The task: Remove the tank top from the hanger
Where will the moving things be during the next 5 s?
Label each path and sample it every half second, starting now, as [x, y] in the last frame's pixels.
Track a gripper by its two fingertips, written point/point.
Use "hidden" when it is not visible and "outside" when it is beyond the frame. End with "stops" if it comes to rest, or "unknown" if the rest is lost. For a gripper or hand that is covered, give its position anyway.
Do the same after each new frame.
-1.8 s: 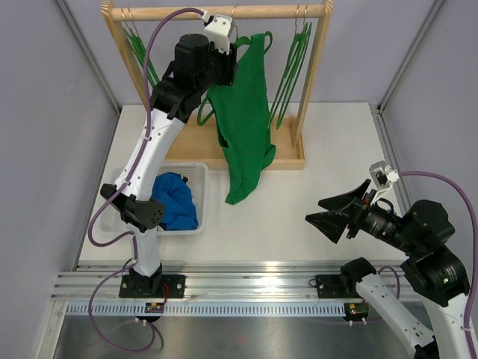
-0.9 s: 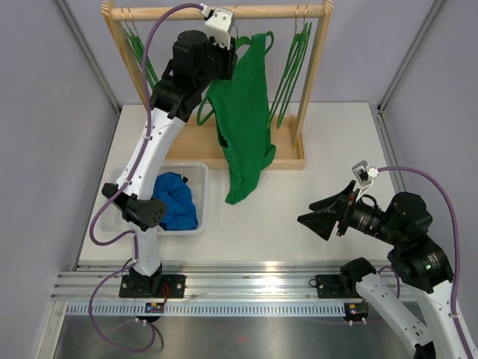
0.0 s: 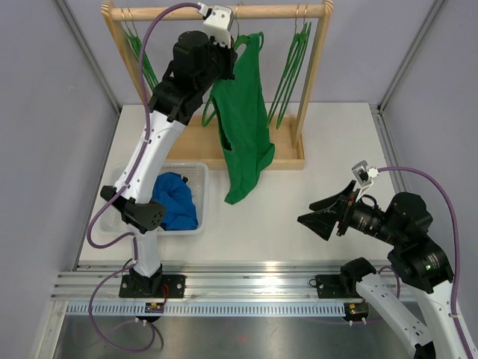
green tank top: [243, 120] [240, 124] [240, 170] [253, 210] [256, 225] [256, 223] [256, 223] [258, 220] [257, 218] [254, 216] [255, 210]
green plastic hanger: [234, 73] [238, 84] [232, 153] [249, 220] [260, 242] [258, 237] [256, 233] [252, 235] [244, 236] [235, 231] [253, 206]
robot's left gripper: [235, 54]/[235, 54] [236, 65]/[236, 65] [227, 135]/[227, 135] [246, 212]/[246, 212] [261, 230]/[262, 230] [262, 223]/[262, 223] [258, 221]/[258, 221] [253, 227]/[253, 227] [243, 232]/[243, 232] [232, 228]/[232, 228] [238, 213]/[238, 214]
robot's right gripper: [299, 216]/[310, 205] [300, 217]/[311, 205] [299, 207]/[313, 198] [288, 195]/[300, 197] [283, 204]/[297, 207] [282, 211]/[296, 213] [284, 211]/[284, 211] [300, 199]/[300, 199] [300, 204]/[300, 204] [301, 198]/[301, 198] [285, 204]/[285, 204]

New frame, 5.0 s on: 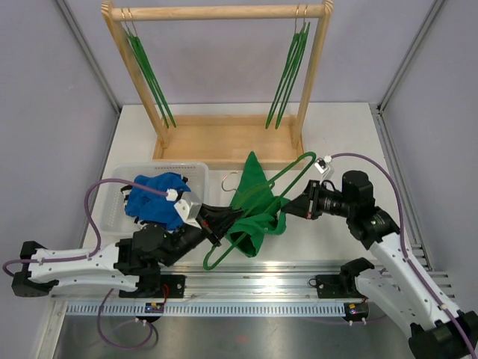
green tank top: [255, 209] [244, 218] [244, 227] [253, 229] stops
green plastic hanger: [254, 204] [226, 116] [220, 125] [227, 135] [246, 98] [259, 73] [263, 63] [264, 64] [266, 69] [266, 70] [261, 70]
robot's left gripper: [241, 209]/[241, 209] [216, 137]/[216, 138] [196, 120]/[196, 121] [223, 128]/[223, 128] [239, 84]/[240, 84] [260, 58]/[260, 58] [265, 50]/[265, 50] [265, 52]/[265, 52] [237, 64]/[268, 69] [183, 124]/[212, 125] [150, 179]/[180, 178]
robot's right gripper: [283, 209]/[283, 209] [287, 231]/[287, 231] [290, 217]/[290, 217] [276, 209]/[297, 206] [282, 214]/[302, 210] [283, 223]/[301, 220] [281, 234]/[298, 231] [281, 234]/[297, 231] [272, 226]/[290, 224] [256, 225]/[278, 220] [255, 230]/[259, 228]

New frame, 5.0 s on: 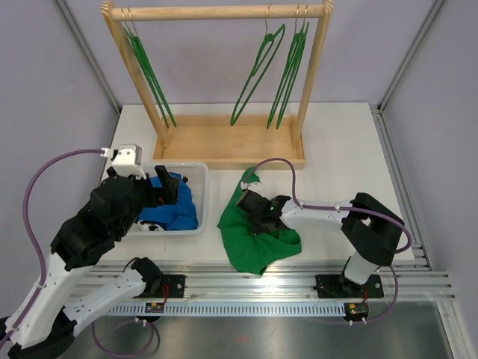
green tank top: [255, 230] [253, 221] [209, 197] [178, 195] [173, 200] [172, 199] [172, 196] [176, 195] stops
robot's left gripper: [148, 180]/[178, 179] [113, 192]/[143, 183] [91, 204]/[119, 187] [79, 213]/[104, 193] [77, 214]/[101, 193] [77, 214]/[102, 193] [78, 211]/[107, 195] [98, 209]/[131, 201] [104, 209]/[137, 203] [111, 203]/[143, 198] [111, 202]/[143, 196]
robot's right gripper: [256, 229]/[257, 228] [250, 204]/[250, 204] [196, 170]/[196, 170] [160, 165]/[160, 165] [159, 208]/[160, 208] [160, 219]/[163, 216] [147, 200]/[168, 184] [237, 188]/[265, 179] [328, 195]/[361, 195] [336, 192]/[370, 191] [335, 193]/[369, 191]

